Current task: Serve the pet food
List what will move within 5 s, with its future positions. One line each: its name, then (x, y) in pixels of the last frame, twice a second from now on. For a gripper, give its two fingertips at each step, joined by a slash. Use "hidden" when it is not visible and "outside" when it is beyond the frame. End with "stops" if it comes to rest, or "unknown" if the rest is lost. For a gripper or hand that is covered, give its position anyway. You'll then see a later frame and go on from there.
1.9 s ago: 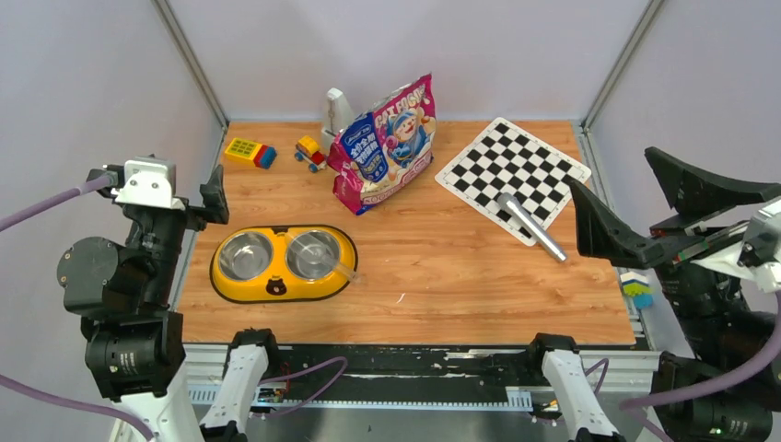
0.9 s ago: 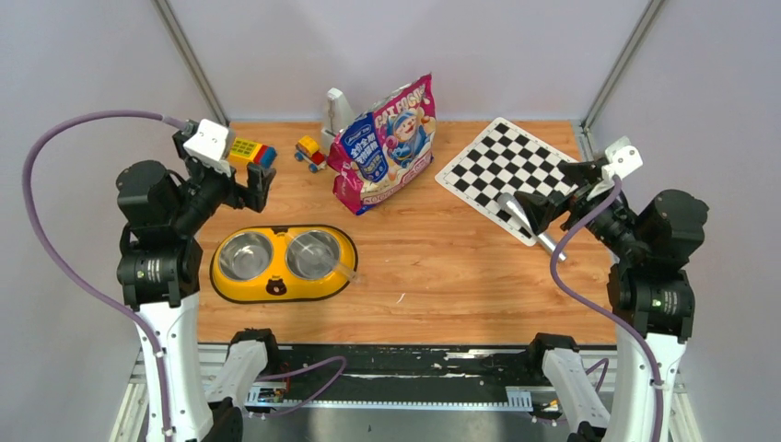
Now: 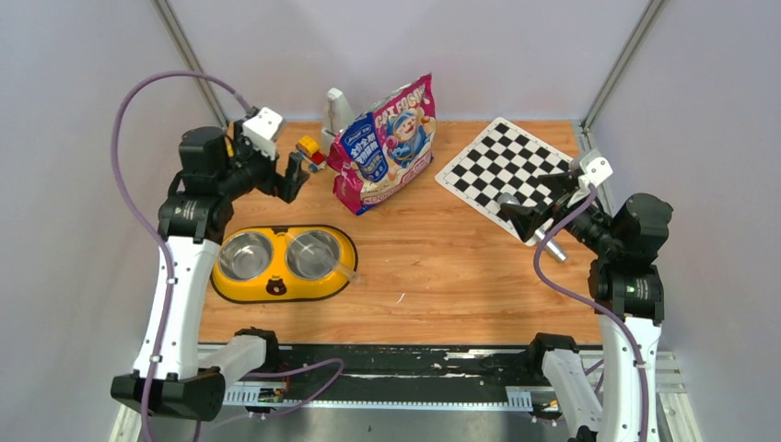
pink and blue cat food bag: (384, 147) (384, 147) (384, 147) (384, 147) (384, 148) (387, 151) (380, 160) (376, 168) stops
robot's left gripper: (276, 153)/(308, 173) (313, 134)/(341, 158) (324, 128)/(347, 148) (336, 136)/(346, 145) (346, 143)/(346, 143) (351, 150)/(351, 150) (344, 160)/(344, 160) (336, 175)/(336, 175) (333, 169)/(333, 169) (335, 168)/(335, 168) (334, 162)/(341, 175)
robot's right gripper: (501, 203)/(535, 176) (500, 202)/(533, 176) (499, 203)/(532, 177) (499, 203)/(532, 177) (499, 203)/(531, 177) (495, 186)/(523, 156) (485, 115)/(500, 79) (439, 123)/(440, 87) (417, 117)/(420, 83) (423, 119)/(425, 92) (419, 126)/(420, 111)

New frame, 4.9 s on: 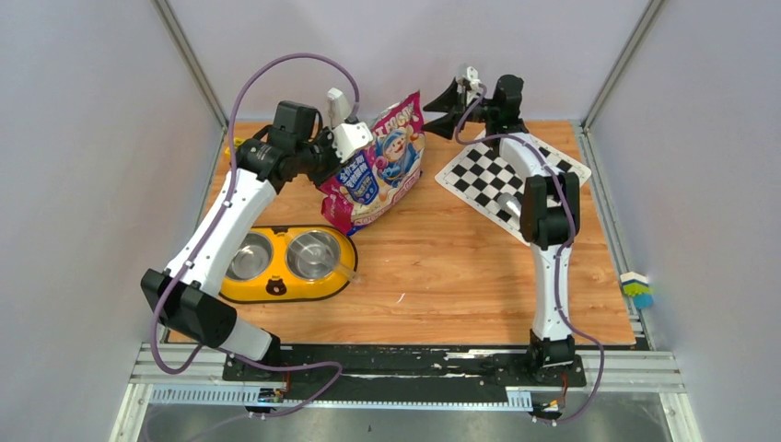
pink and blue cat food bag: (373, 167) (373, 167) (378, 173) (383, 182) (392, 195) (406, 198) (411, 198) stops
robot's left gripper: (335, 163)/(340, 173) (316, 150)/(336, 181) (277, 160)/(305, 185) (272, 158)/(302, 181) (273, 160)/(303, 182) (281, 177)/(309, 201) (291, 184)/(316, 211) (292, 161)/(318, 191) (316, 139)/(341, 173) (334, 135)/(356, 168) (344, 121)/(368, 152)
robot's right gripper: (420, 127)/(422, 110) (412, 124)/(412, 124) (419, 139)/(419, 138) (429, 160)/(429, 159) (443, 190)/(444, 190) (457, 187)/(458, 186) (468, 184)/(470, 183) (469, 182)/(491, 155) (477, 177)/(501, 145) (470, 164)/(491, 128) (427, 190)/(437, 155)

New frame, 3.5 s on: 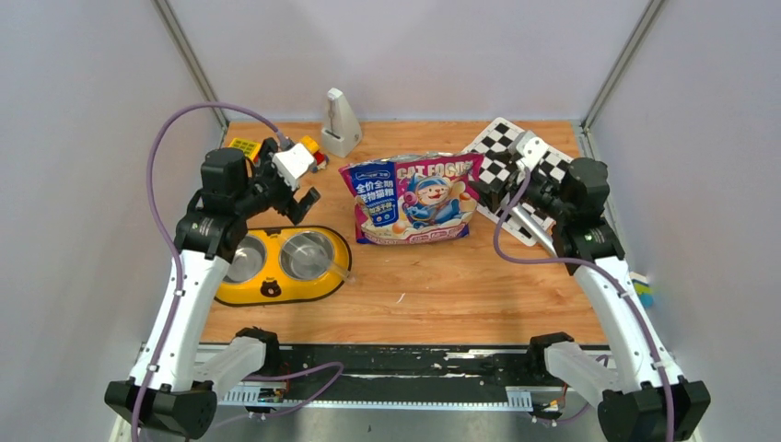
robot's left gripper: (293, 165)/(318, 195) (313, 142)/(338, 175) (334, 135)/(355, 168) (343, 121)/(367, 153) (366, 115)/(387, 143) (380, 125)/(398, 151) (386, 133)/(403, 159) (384, 129)/(402, 155) (384, 133)/(401, 158) (385, 138)/(400, 161) (371, 133)/(388, 158)
robot's right gripper: (468, 181)/(490, 155) (476, 179)/(500, 148) (471, 164)/(493, 128) (429, 186)/(441, 150) (420, 202)/(424, 168) (422, 204)/(424, 170) (422, 201)/(425, 166) (420, 209)/(421, 173) (418, 209)/(419, 174) (420, 200)/(423, 165) (407, 205)/(408, 171)

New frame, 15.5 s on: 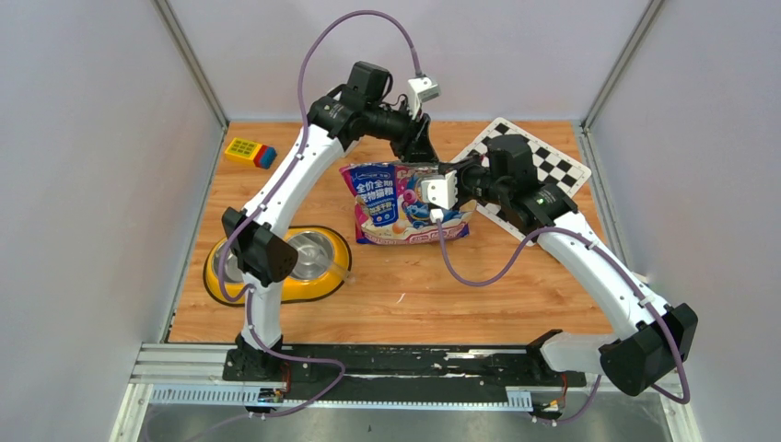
robot's left gripper: (434, 153)/(439, 161) (432, 152)/(437, 162) (436, 158)/(436, 158) (436, 156)/(436, 156) (436, 157)/(436, 157) (436, 158)/(436, 158) (436, 158)/(436, 158) (436, 158)/(436, 158) (431, 147)/(431, 147) (431, 146)/(437, 152) (435, 148)/(444, 159)
robot's right gripper: (439, 169)/(438, 168) (438, 169)/(438, 168) (439, 169)/(438, 168) (439, 171)/(439, 170) (439, 173)/(439, 172) (439, 174)/(439, 173) (439, 175)/(439, 174) (439, 176)/(439, 175) (440, 184)/(439, 180) (444, 182)/(443, 172) (467, 173)/(466, 163)

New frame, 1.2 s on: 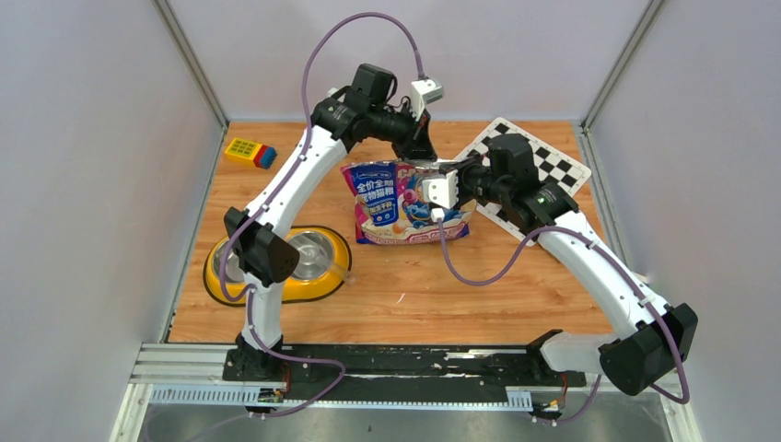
robot's left gripper: (436, 157)/(436, 157) (436, 157)/(436, 157) (436, 157)/(436, 157) (436, 158)/(436, 158) (436, 158)/(436, 158) (436, 157)/(436, 157) (429, 144)/(434, 149) (434, 147)/(439, 154) (437, 146)/(447, 160) (449, 143)/(459, 160) (457, 149)/(467, 164)
robot's right gripper: (438, 170)/(438, 169) (439, 171)/(439, 170) (439, 173)/(439, 172) (439, 174)/(439, 173) (439, 176)/(439, 175) (439, 176)/(439, 175) (442, 187)/(440, 176) (449, 179)/(448, 168) (474, 173)/(474, 162) stops

